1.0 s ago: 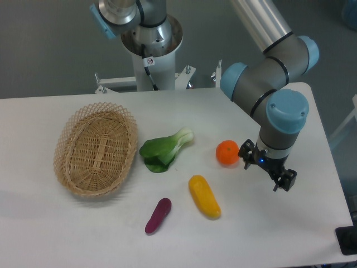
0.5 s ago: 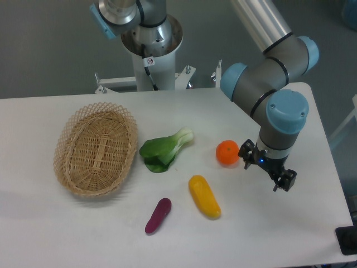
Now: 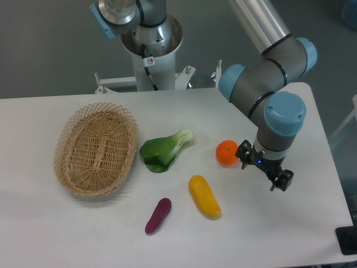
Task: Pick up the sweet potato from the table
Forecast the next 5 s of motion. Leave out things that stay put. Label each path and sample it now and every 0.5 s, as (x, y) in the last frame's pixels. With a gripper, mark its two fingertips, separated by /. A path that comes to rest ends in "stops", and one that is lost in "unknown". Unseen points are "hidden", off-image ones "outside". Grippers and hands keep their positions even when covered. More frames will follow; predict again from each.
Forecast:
purple sweet potato: (158, 216) (158, 216) (158, 216) (158, 216) (158, 216) (161, 217) (178, 213) (195, 209) (216, 202) (240, 193) (249, 192)
gripper: (273, 187)/(246, 167) (249, 197)/(221, 180) (210, 211)/(181, 197) (183, 212)/(156, 198) (177, 214)/(154, 203) (169, 213)/(157, 207) (170, 215)/(160, 209) (197, 211)/(185, 205) (226, 197)/(215, 191) (256, 187)/(245, 180) (263, 190)/(253, 183)

